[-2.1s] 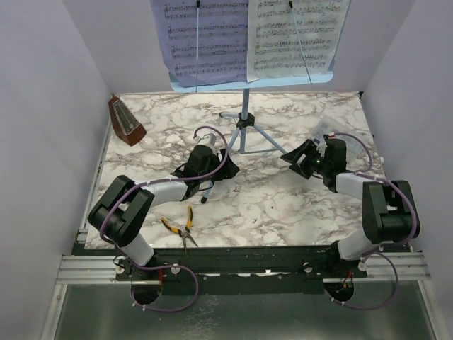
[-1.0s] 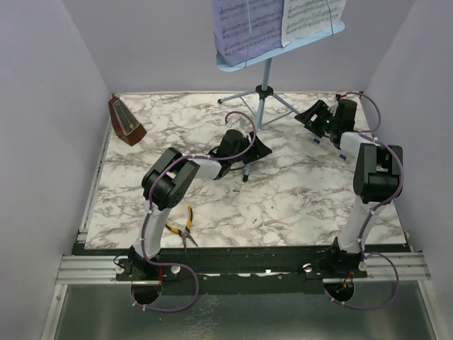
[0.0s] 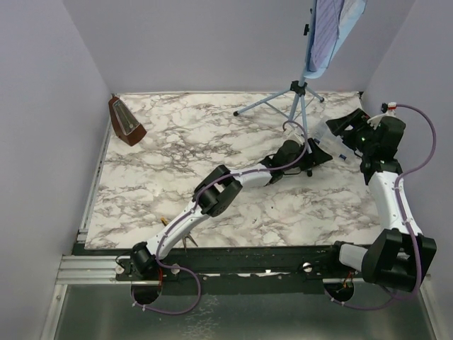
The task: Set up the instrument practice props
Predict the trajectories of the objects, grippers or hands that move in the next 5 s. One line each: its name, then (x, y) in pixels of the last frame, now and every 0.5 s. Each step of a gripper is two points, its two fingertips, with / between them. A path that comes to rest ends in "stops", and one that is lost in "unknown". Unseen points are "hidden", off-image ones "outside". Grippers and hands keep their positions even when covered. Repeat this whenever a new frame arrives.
brown wooden metronome: (127, 122) (127, 122) (127, 122) (127, 122) (127, 122) (127, 122) (131, 123) (155, 130) (214, 147) (227, 152) (227, 152)
robot's left gripper: (318, 161)/(329, 157) (301, 158)/(317, 153) (247, 163)/(262, 157) (193, 144)/(207, 132) (111, 93)/(127, 74) (103, 101)/(119, 85) (109, 111)/(119, 102) (144, 115)/(154, 108) (205, 130)/(218, 127) (214, 133)/(238, 131) (164, 103)/(189, 96)
robot's right gripper: (328, 122)/(340, 131) (329, 123)/(341, 131) (325, 124)/(337, 132) (316, 128)/(327, 134) (314, 129)/(324, 133) (314, 129)/(324, 133) (314, 131)/(324, 135) (306, 133)/(316, 137) (255, 154)/(268, 154) (254, 156)/(270, 157) (221, 148)/(243, 147)

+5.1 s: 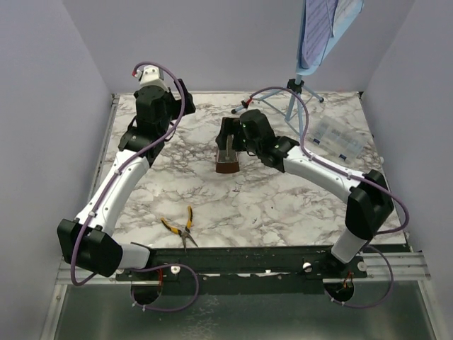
brown wooden metronome: (227, 152) (227, 152) (234, 156) (257, 159) (282, 155) (285, 158) (287, 158) (286, 160) (283, 171) (281, 180) (280, 182)
robot's left gripper: (164, 102)/(189, 95) (164, 107)/(189, 102) (167, 107)/(192, 102) (207, 121)/(223, 118) (252, 141)/(260, 143) (259, 154)/(261, 156) (263, 160)/(266, 163) (266, 165)/(267, 166) (265, 180)/(265, 180) (268, 186)/(268, 186) (261, 188)/(274, 197)
robot's right gripper: (218, 139)/(241, 139) (220, 136)/(238, 136) (225, 138)/(239, 139) (265, 143)/(277, 146) (297, 137)/(303, 141) (296, 136)/(300, 140) (297, 137)/(301, 141) (294, 136)/(298, 140) (288, 150)/(297, 154) (284, 163)/(293, 165) (282, 163)/(291, 165)

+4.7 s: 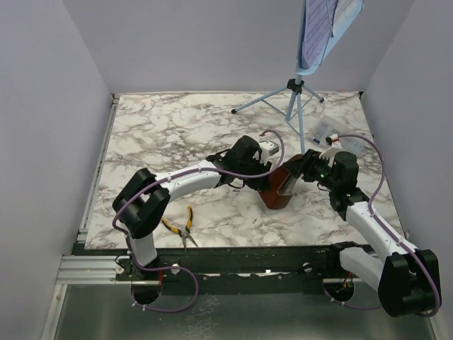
brown wooden metronome: (281, 182) (279, 181) (278, 182) (278, 182) (278, 182) (278, 181) (279, 181) (279, 181) (279, 181) (264, 181) (245, 179)
robot's left gripper: (267, 186)/(269, 188) (261, 187)/(275, 197) (258, 186)/(269, 193) (255, 186)/(266, 193) (252, 190)/(261, 196) (258, 191)/(260, 193) (254, 189)/(272, 200) (256, 192)/(274, 202) (259, 193)/(271, 200) (239, 178)/(260, 190) (195, 179)/(220, 179)
robot's right gripper: (284, 164)/(294, 165) (282, 163)/(291, 165) (281, 163)/(290, 165) (281, 164)/(290, 165) (281, 164)/(289, 165) (281, 164)/(289, 164) (279, 163)/(289, 163) (280, 163)/(289, 163) (280, 163)/(290, 163) (268, 162)/(280, 162) (232, 159)/(246, 156)

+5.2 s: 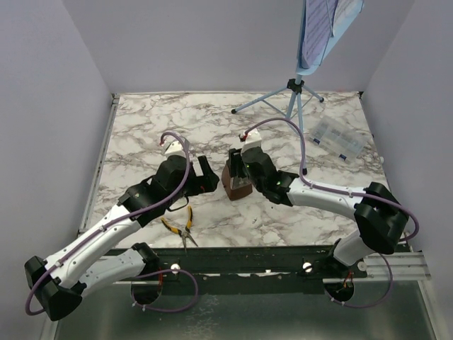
brown wooden metronome: (237, 178) (238, 178) (238, 177) (238, 175) (227, 173) (216, 168) (211, 160) (207, 149) (202, 142) stops
robot's left gripper: (194, 182)/(218, 178) (201, 176)/(221, 161) (228, 166)/(251, 154) (228, 171)/(247, 165) (214, 171)/(231, 173) (209, 162)/(223, 173) (202, 153)/(214, 171) (198, 145)/(211, 163) (193, 137)/(208, 154) (192, 135)/(206, 152) (197, 135)/(211, 153)
robot's right gripper: (228, 161)/(242, 157) (236, 162)/(260, 154) (272, 163)/(298, 159) (274, 166)/(300, 162) (261, 176)/(284, 170) (235, 183)/(245, 178) (228, 182)/(229, 178) (214, 169)/(226, 157) (220, 148)/(231, 142) (223, 148)/(232, 142) (235, 159)/(232, 158)

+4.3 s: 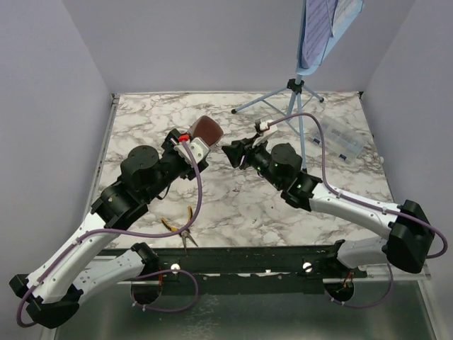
brown wooden metronome: (200, 140) (202, 141) (204, 142) (207, 146) (210, 162) (213, 178) (217, 191) (217, 191) (215, 183) (222, 158) (227, 150)
robot's left gripper: (191, 136)/(206, 152) (194, 135)/(209, 153) (200, 132)/(214, 151) (204, 130)/(219, 149) (210, 165)/(224, 177) (209, 174)/(224, 181) (206, 174)/(229, 180) (210, 176)/(233, 181) (212, 172)/(225, 179) (213, 142)/(227, 153) (217, 142)/(231, 156)
robot's right gripper: (223, 146)/(232, 142) (235, 155)/(236, 153) (235, 155)/(230, 157) (234, 150)/(229, 153) (239, 161)/(242, 162) (243, 172)/(250, 173) (244, 175)/(252, 174) (246, 177)/(254, 176) (243, 176)/(250, 179) (237, 168)/(237, 175) (240, 162)/(235, 169)

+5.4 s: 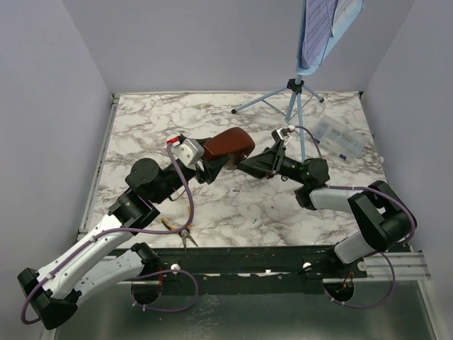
brown wooden metronome: (226, 148) (227, 151) (227, 153) (227, 152) (224, 154) (224, 154) (225, 155) (226, 154) (225, 153) (215, 155) (203, 158)
robot's left gripper: (215, 142)/(229, 156) (217, 144)/(230, 159) (217, 146)/(229, 161) (217, 145)/(230, 160) (214, 146)/(227, 160) (214, 146)/(228, 160) (215, 147)/(228, 161) (215, 146)/(229, 160) (216, 146)/(230, 159) (205, 129)/(222, 133) (198, 139)/(215, 147)
robot's right gripper: (244, 160)/(238, 165) (249, 159)/(243, 163) (250, 161)/(246, 164) (252, 159)/(247, 162) (253, 160)/(249, 162) (251, 163)/(248, 166) (249, 161)/(247, 164) (249, 158)/(248, 160) (248, 159)/(249, 160) (231, 156)/(242, 151) (224, 172)/(238, 158)

